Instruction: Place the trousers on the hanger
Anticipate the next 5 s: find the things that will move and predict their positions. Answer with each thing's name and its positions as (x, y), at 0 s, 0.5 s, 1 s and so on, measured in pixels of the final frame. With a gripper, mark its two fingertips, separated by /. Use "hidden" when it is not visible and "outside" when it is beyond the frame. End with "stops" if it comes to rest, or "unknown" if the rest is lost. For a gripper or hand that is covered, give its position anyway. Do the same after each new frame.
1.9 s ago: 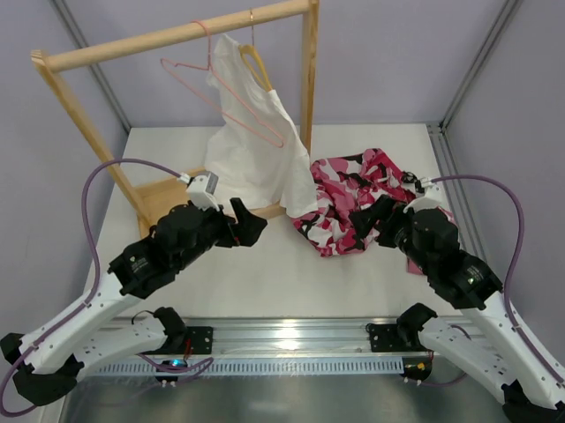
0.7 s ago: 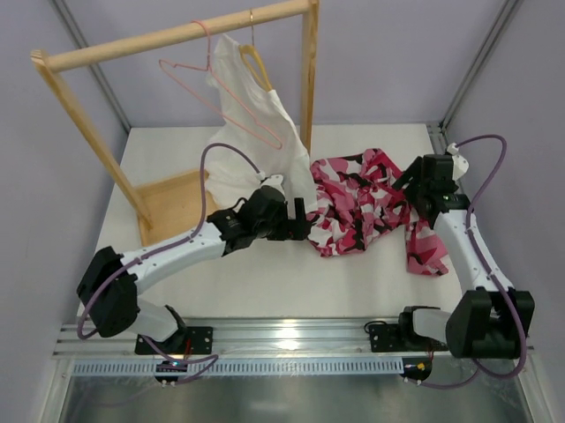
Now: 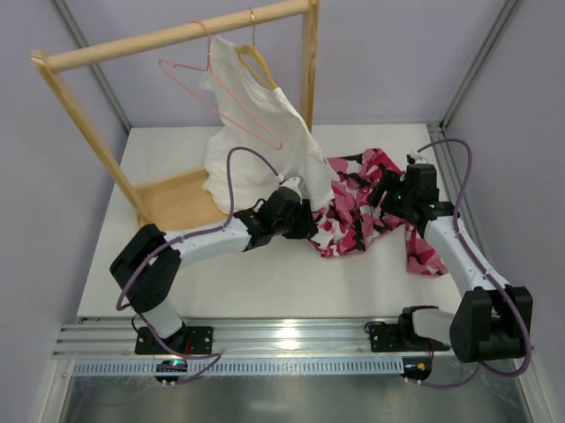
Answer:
pink camouflage trousers: (366, 208) (366, 208) (370, 208) (373, 210) (375, 212) (411, 201) (412, 211) (377, 231) (354, 245) stops
robot's left gripper: (308, 231)/(317, 231) (307, 233)/(307, 233) (302, 237)/(302, 237) (295, 248)/(295, 248) (298, 250)/(298, 250) (334, 197)/(334, 197) (331, 207)/(331, 207) (301, 233)/(320, 234) (312, 207)/(334, 210) (304, 218)/(330, 218) (284, 237)/(310, 233)
robot's right gripper: (368, 199)/(387, 207) (368, 203)/(378, 205) (411, 183)/(411, 183) (379, 191)/(404, 200) (406, 202)/(407, 202) (504, 108)/(505, 109) (511, 123)/(512, 124) (413, 164)/(413, 164) (369, 212)/(370, 212) (341, 243)/(341, 243) (313, 272)/(314, 272)

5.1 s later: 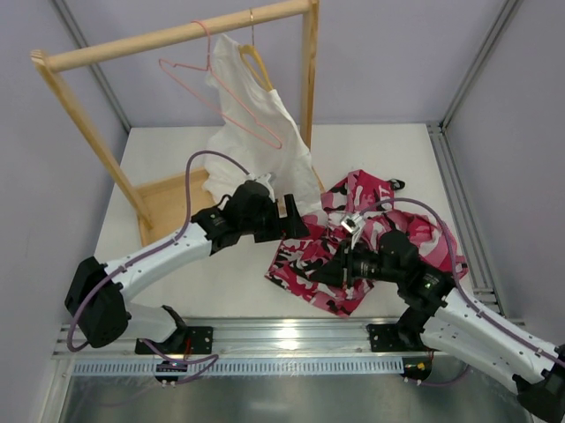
pink camouflage trousers: (358, 244) (359, 244) (356, 245) (352, 246) (351, 246) (351, 246) (352, 245) (355, 244) (355, 244) (355, 244) (341, 246)
robot's left gripper: (283, 237)/(308, 233) (268, 237)/(294, 233) (278, 247)/(302, 245) (276, 244)/(300, 242) (279, 235)/(301, 233) (280, 236)/(302, 234) (279, 238)/(301, 235) (287, 237)/(306, 240) (298, 240)/(315, 244) (320, 242)/(322, 242) (309, 236)/(309, 236)
robot's right gripper: (310, 276)/(310, 276) (307, 267)/(325, 260) (354, 215)/(375, 220) (340, 222)/(345, 223) (331, 232)/(342, 230) (336, 219)/(349, 218) (326, 226)/(326, 226) (325, 253)/(325, 253) (321, 257)/(321, 256) (323, 260)/(323, 260) (339, 232)/(357, 233)

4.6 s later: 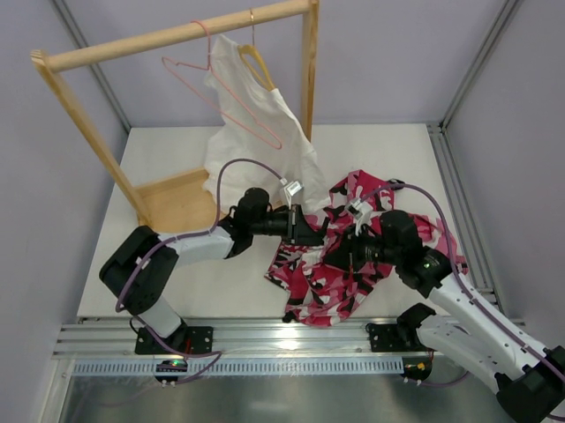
pink camouflage trousers: (355, 244) (339, 246) (324, 247) (309, 248) (310, 248) (313, 249) (314, 249) (319, 240) (323, 239) (323, 246) (325, 245)
robot's left gripper: (323, 243)/(323, 243) (303, 234)/(303, 234) (244, 215)/(244, 215) (209, 212)/(209, 212) (208, 224)/(209, 224) (217, 226)/(217, 226) (226, 228)/(226, 228) (225, 226)/(225, 226) (221, 231)/(221, 231) stops
robot's right gripper: (323, 260)/(324, 260) (348, 226)/(367, 230) (389, 229)/(407, 243) (395, 224)/(414, 235) (406, 218)/(423, 232) (359, 172)/(377, 182) (350, 184)/(367, 192) (361, 157)/(361, 157) (393, 224)/(401, 228) (391, 183)/(410, 192) (397, 209)/(414, 213)

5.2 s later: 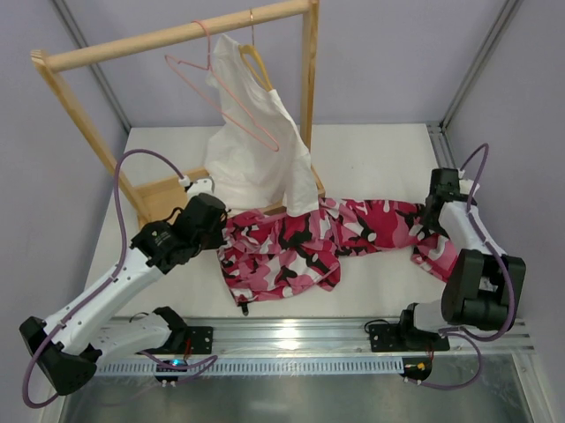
pink camouflage trousers: (327, 245) (327, 245) (327, 245) (327, 245) (327, 245) (327, 245) (335, 245) (336, 248) (330, 249) (339, 245) (359, 236)
robot's left gripper: (219, 233)/(219, 233) (219, 236)/(220, 236) (219, 235)/(219, 235) (221, 236)/(221, 236) (221, 236)/(221, 236) (221, 236)/(221, 236) (211, 225)/(211, 225) (185, 223)/(185, 223) (183, 220)/(183, 220) (195, 236)/(195, 236) (233, 259)/(233, 259)
robot's right gripper: (433, 229)/(450, 238) (426, 195)/(445, 209) (409, 226)/(422, 237) (426, 202)/(441, 213) (411, 202)/(424, 211) (421, 207)/(421, 208) (459, 191)/(459, 192) (492, 193)/(492, 193) (483, 181)/(483, 181) (477, 167)/(477, 167) (487, 125)/(487, 125)

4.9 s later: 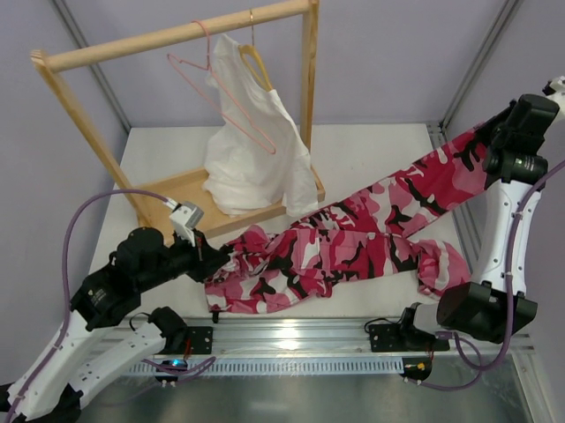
pink camouflage trousers: (358, 235) (360, 239) (361, 240) (362, 241) (359, 247) (356, 253) (355, 255) (356, 258) stops
robot's left gripper: (230, 257)/(230, 257) (251, 277)/(251, 277) (272, 301)/(272, 301) (308, 343)/(308, 348) (283, 269)/(303, 282) (268, 265)/(295, 273) (305, 265)/(310, 267) (336, 304)/(339, 306) (273, 277)/(298, 280) (208, 290)/(230, 267) (215, 324)/(234, 298)
robot's right gripper: (489, 125)/(489, 126) (452, 125)/(452, 125) (445, 119)/(445, 119) (444, 123)/(444, 123) (441, 130)/(441, 130) (434, 142)/(434, 142) (428, 151)/(429, 152) (437, 143)/(437, 143) (440, 144)/(440, 144) stops

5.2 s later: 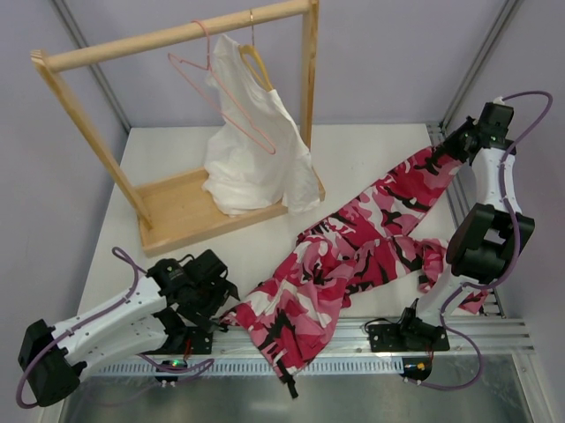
pink camouflage trousers: (357, 259) (357, 257) (340, 232) (335, 230) (334, 227) (325, 233) (318, 249) stops
robot's left gripper: (222, 326)/(237, 301) (228, 291)/(228, 291) (187, 221)/(187, 221) (169, 233)/(169, 233) (157, 236)/(157, 236) (150, 237)/(150, 237) (157, 242)/(157, 242) (165, 241)/(166, 241) (176, 236)/(176, 236) (183, 234)/(183, 234) (187, 232)/(187, 232)
robot's right gripper: (440, 147)/(440, 147) (440, 146)/(440, 146) (466, 127)/(466, 127) (489, 108)/(489, 108) (506, 93)/(506, 93) (549, 74)/(550, 74) (498, 89)/(499, 92) (381, 147)/(392, 156) (403, 190)/(414, 205) (429, 200)/(438, 212) (429, 204)/(437, 215)

